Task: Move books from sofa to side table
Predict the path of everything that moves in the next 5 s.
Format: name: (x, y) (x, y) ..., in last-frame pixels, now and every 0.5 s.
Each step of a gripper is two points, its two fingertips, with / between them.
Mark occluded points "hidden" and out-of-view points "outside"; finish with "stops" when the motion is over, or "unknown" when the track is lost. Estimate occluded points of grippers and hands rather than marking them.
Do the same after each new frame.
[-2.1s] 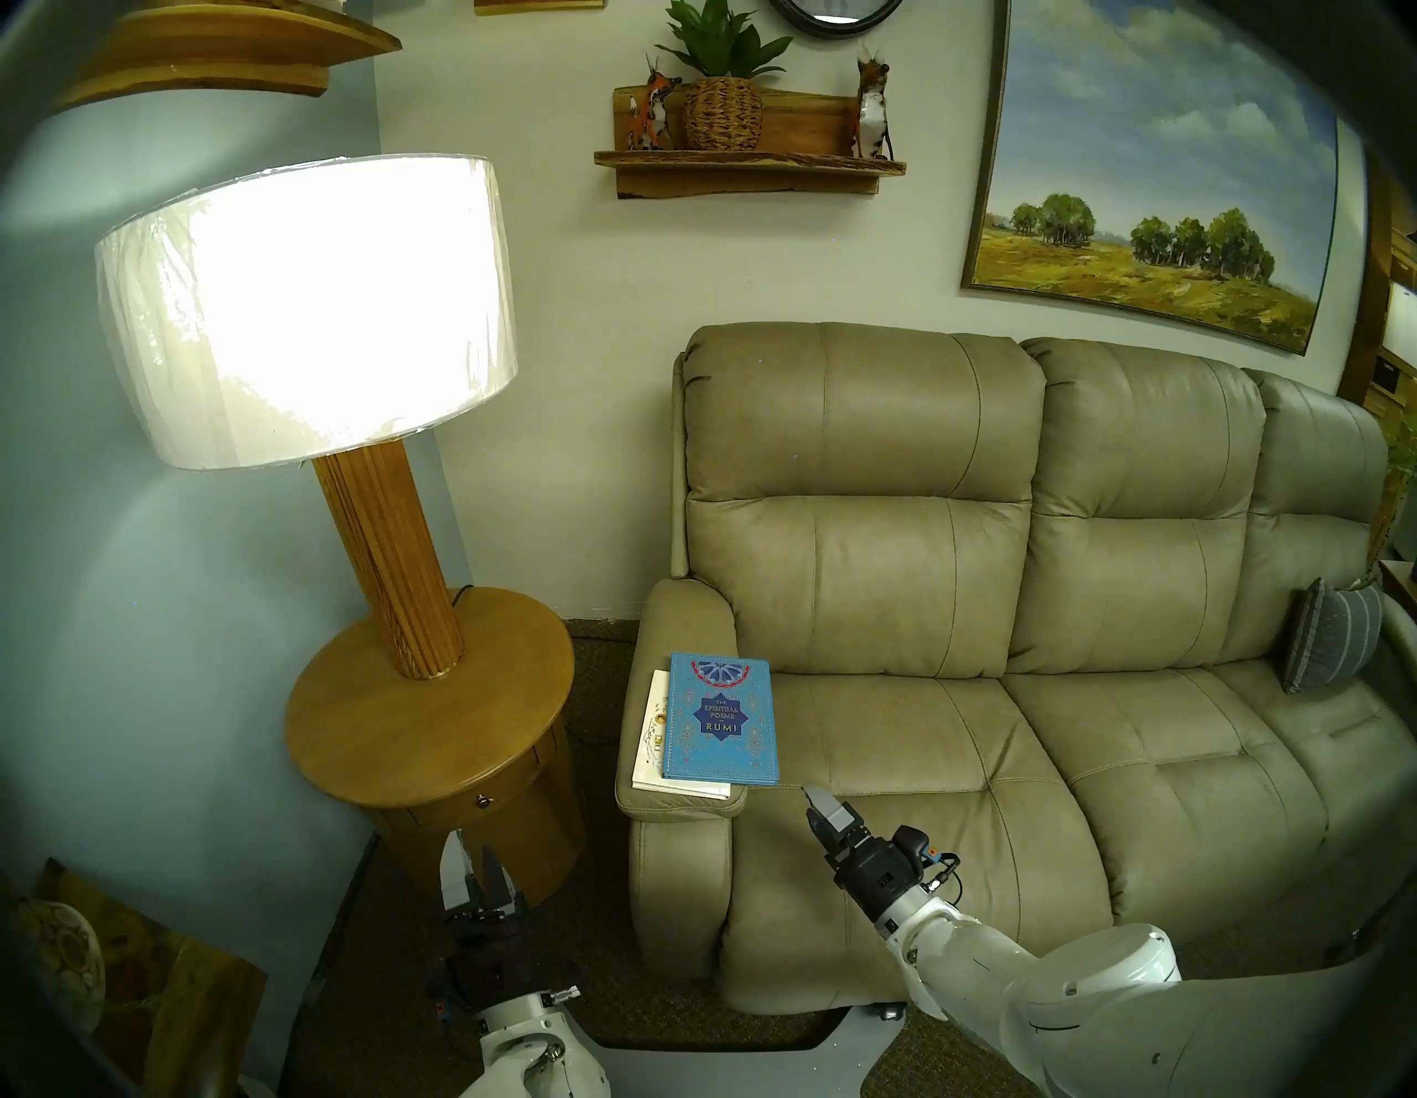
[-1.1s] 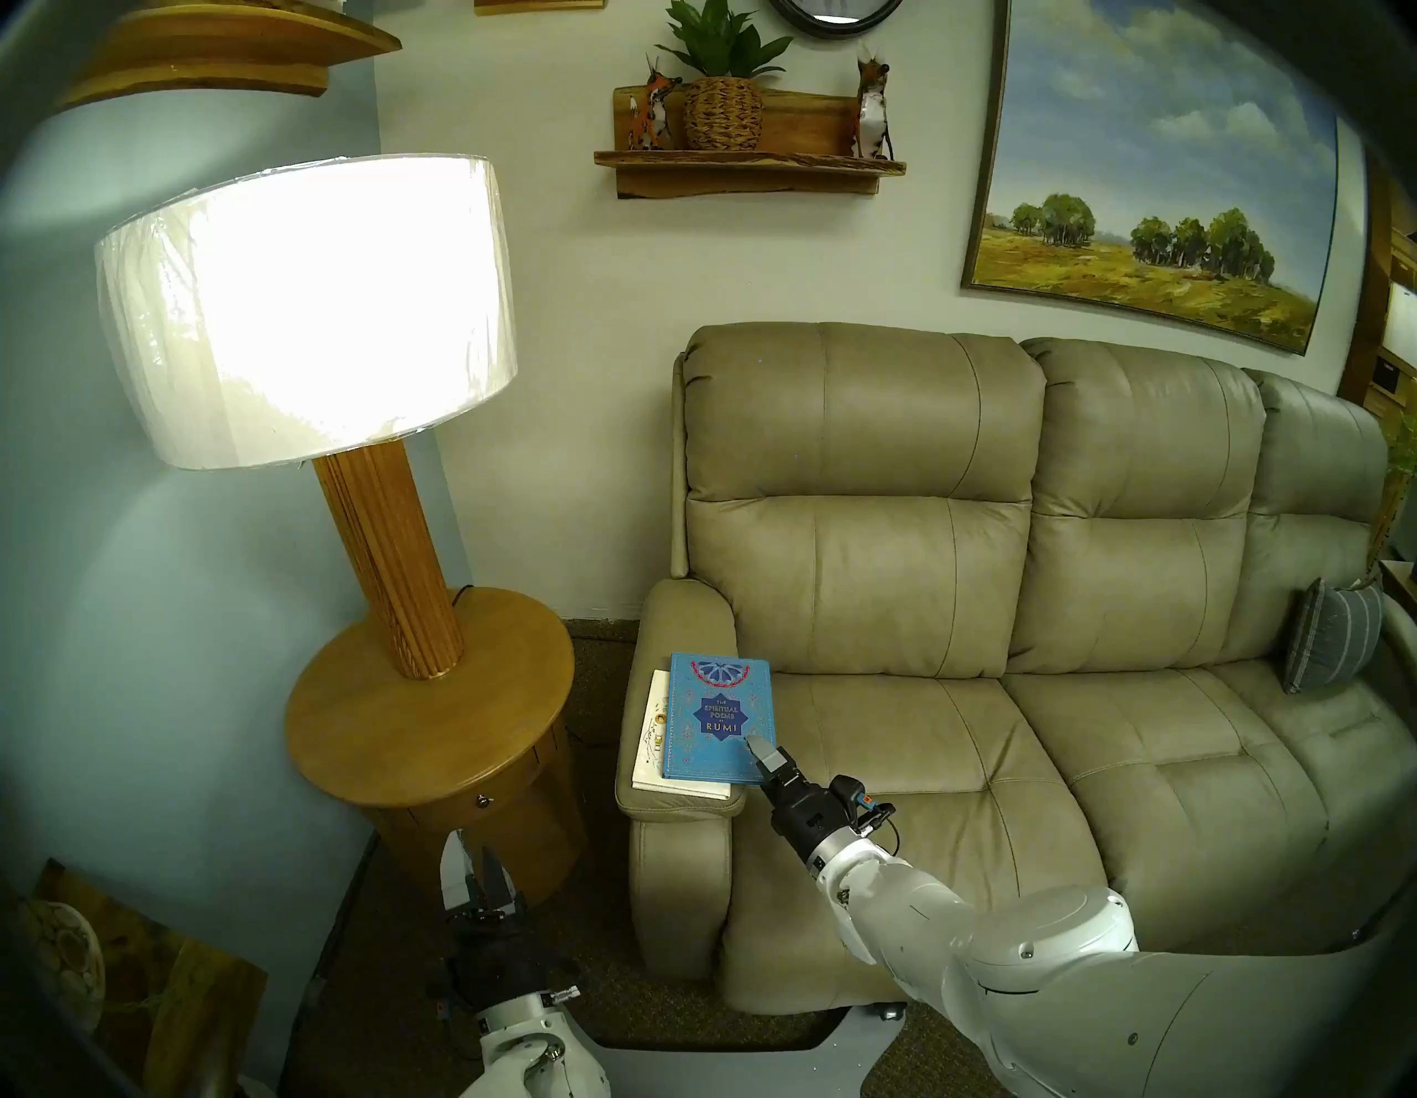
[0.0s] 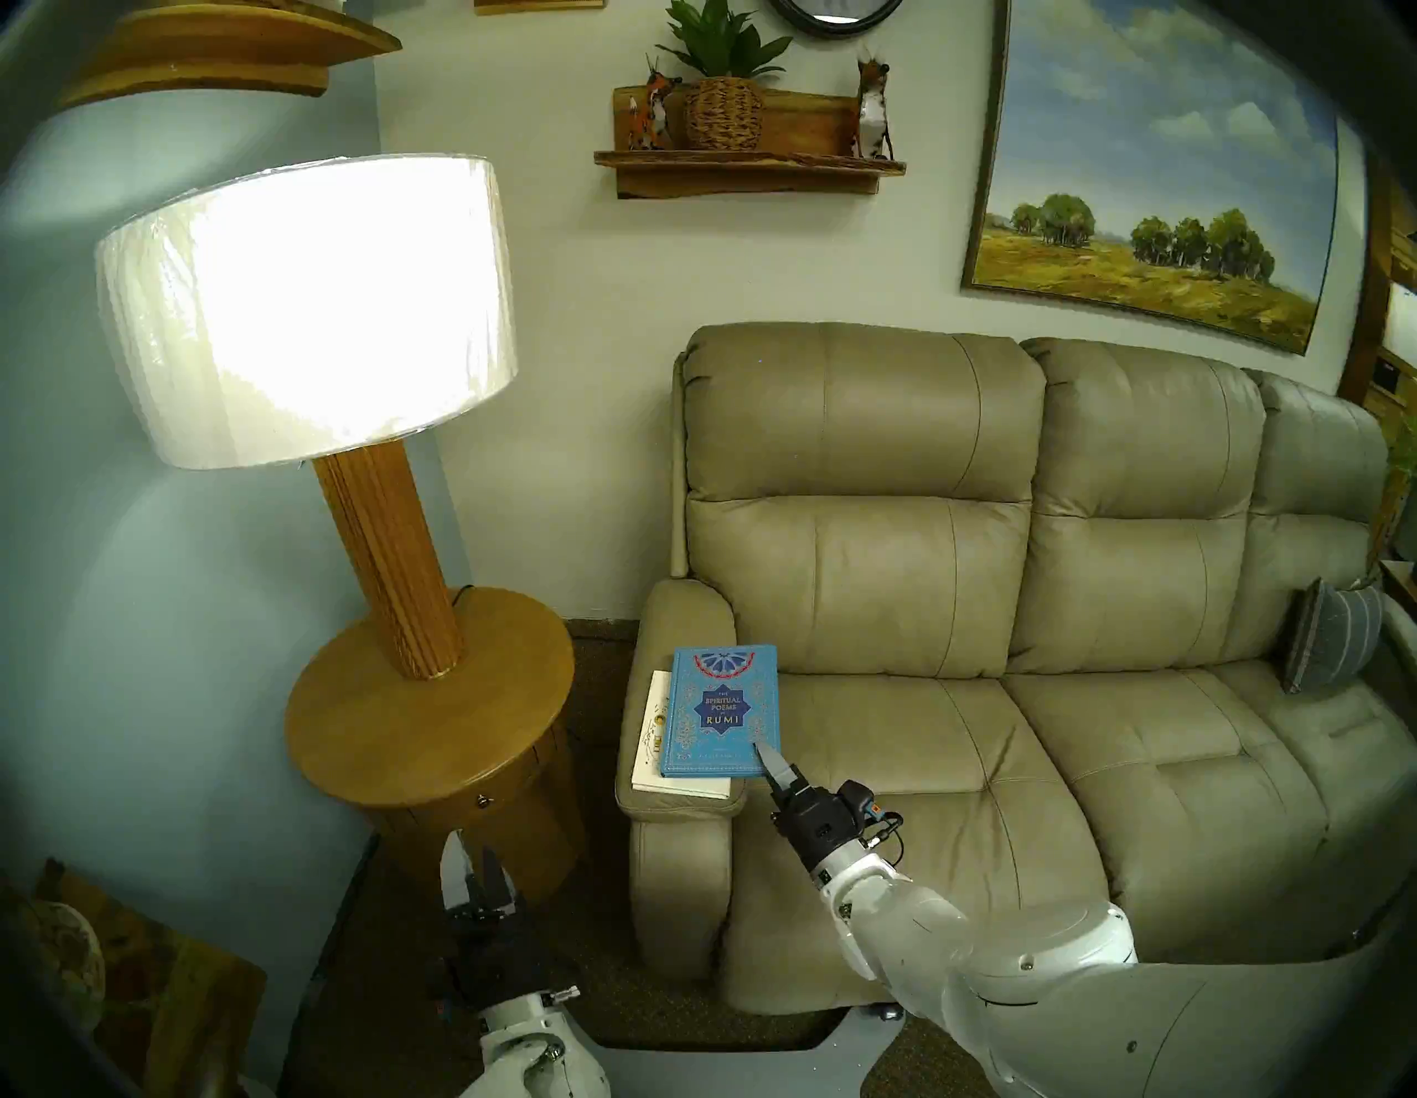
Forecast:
blue hardcover book: (722, 708) (697, 697) (638, 736) (579, 775) (548, 796) (550, 796) (531, 781) (469, 757) (458, 761) (456, 750) (465, 737)
robot's left gripper: (486, 848)/(454, 833) (486, 848)/(454, 833) (486, 848)/(454, 833) (486, 848)/(454, 833) (491, 844)/(459, 828) (505, 830)/(475, 810) (486, 813)/(475, 807) (410, 798)/(397, 792) (402, 794)/(390, 785) (408, 794)/(396, 784) (425, 777)/(392, 752)
robot's right gripper: (758, 749)/(758, 745) (738, 744)/(739, 741) (670, 788)/(670, 785) (629, 814)/(629, 812) (605, 837)/(605, 834) (604, 840)/(604, 837) (603, 839)/(603, 837) (649, 835)/(653, 817) (724, 833)/(729, 815) (764, 840)/(770, 820) (771, 837)/(779, 816)

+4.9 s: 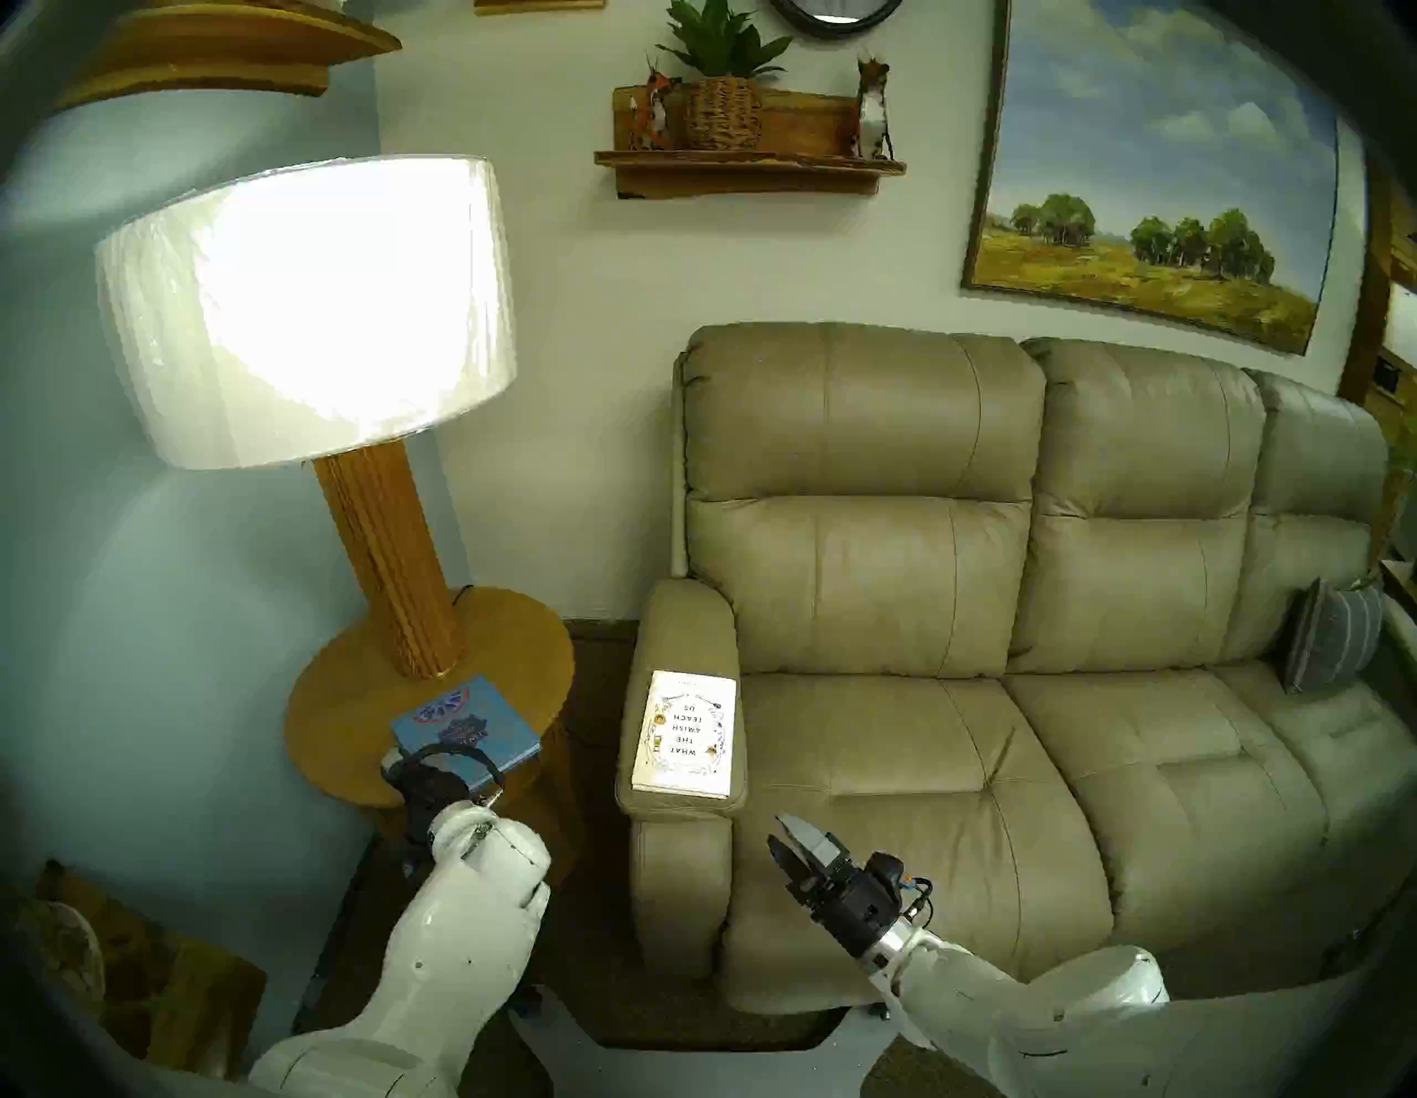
robot's left gripper: (415, 773)/(401, 762) (434, 769)/(392, 743) (427, 789)/(380, 768) (422, 796)/(371, 776) (431, 788)/(379, 766) (440, 848)/(388, 825) (439, 835)/(391, 808) (415, 857)/(378, 827) (405, 859)/(370, 836) (428, 869)/(393, 850) (425, 854)/(388, 838)
robot's right gripper: (769, 837)/(777, 816) (776, 833)/(785, 812) (778, 833)/(787, 811) (778, 833)/(787, 811) (779, 833)/(788, 812) (780, 836)/(789, 815) (795, 829)/(801, 809) (770, 794)/(768, 773) (747, 795)/(733, 772) stops

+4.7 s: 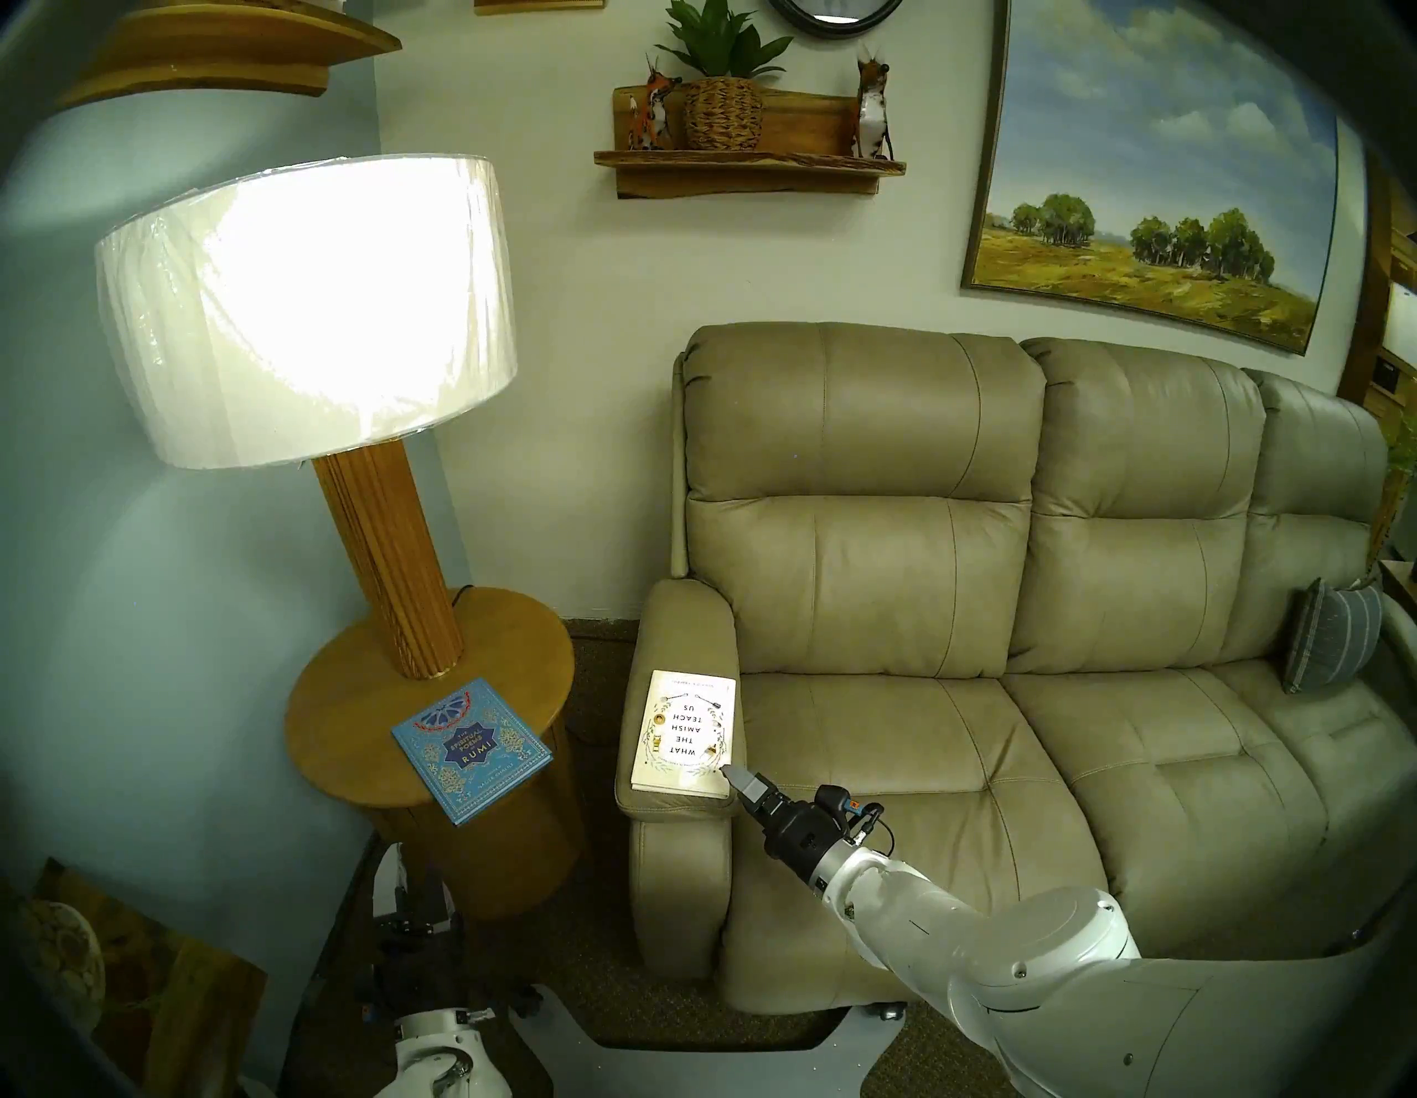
cream-colored book: (684, 733) (684, 733) (684, 733) (684, 733) (684, 733) (673, 732) (653, 733) (619, 743) (589, 754) (582, 768) (582, 778)
robot's left gripper: (430, 864)/(395, 847) (424, 850)/(386, 834) (419, 849)/(380, 833) (412, 852)/(373, 836) (408, 851)/(369, 835) (406, 852)/(365, 836) (448, 863)/(411, 846) (492, 870)/(458, 851) (522, 848)/(492, 830) (546, 832)/(518, 811) (558, 807)/(532, 789)
robot's right gripper: (738, 791)/(723, 768) (738, 792)/(723, 774) (735, 790)/(721, 772) (725, 788)/(710, 768) (719, 785)/(701, 764) (718, 782)/(698, 757) (685, 770)/(683, 768) (658, 768)/(656, 766) (629, 797)/(628, 795) (626, 808)/(625, 806) (626, 824)/(625, 822)

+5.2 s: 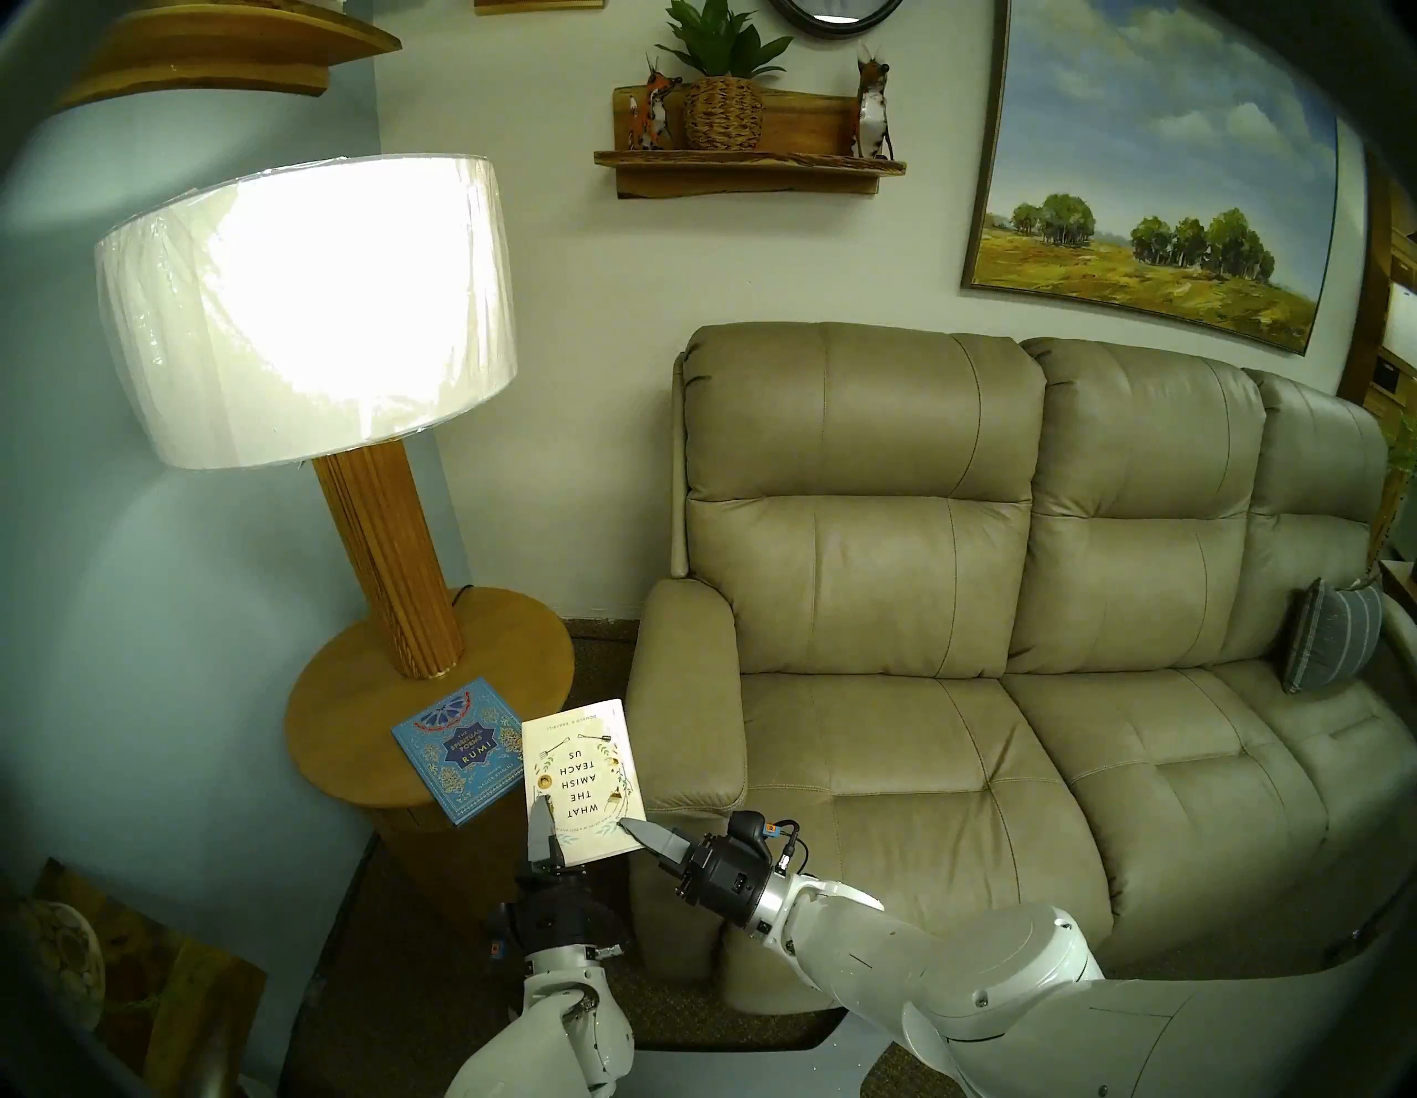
cream-colored book: (582, 781) (500, 755) (454, 747) (457, 760) (463, 753) (466, 752) (468, 751) (465, 746) (458, 739) stops
robot's left gripper: (553, 806)/(538, 795) (471, 787)/(463, 783) (427, 780)/(417, 774) (434, 799)/(426, 790) (434, 781)/(426, 771) (430, 765)/(420, 753) (447, 782)/(407, 745) (455, 796)/(407, 764) (443, 780)/(391, 754) (447, 780)/(392, 754) (458, 803)/(403, 778)
robot's right gripper: (625, 826)/(625, 824) (657, 817)/(650, 804) (698, 820)/(692, 806) (711, 823)/(706, 808) (715, 822)/(711, 807) stops

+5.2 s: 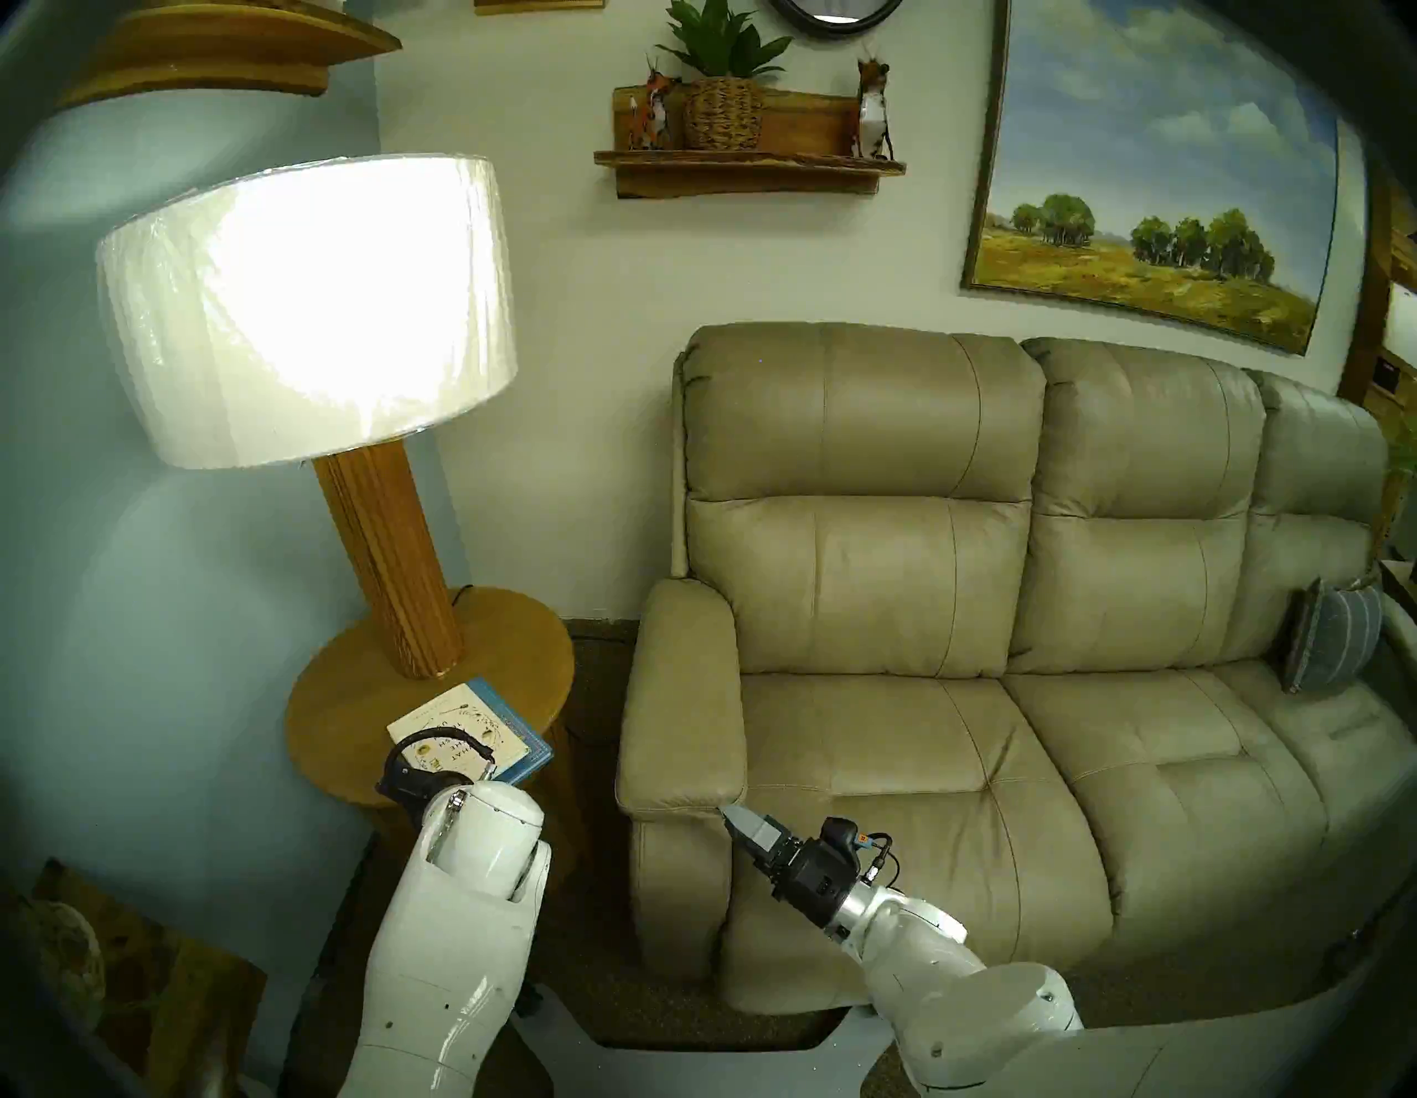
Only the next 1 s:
robot's left gripper: (453, 802)/(399, 777) (479, 783)/(423, 757) (480, 794)/(428, 763)

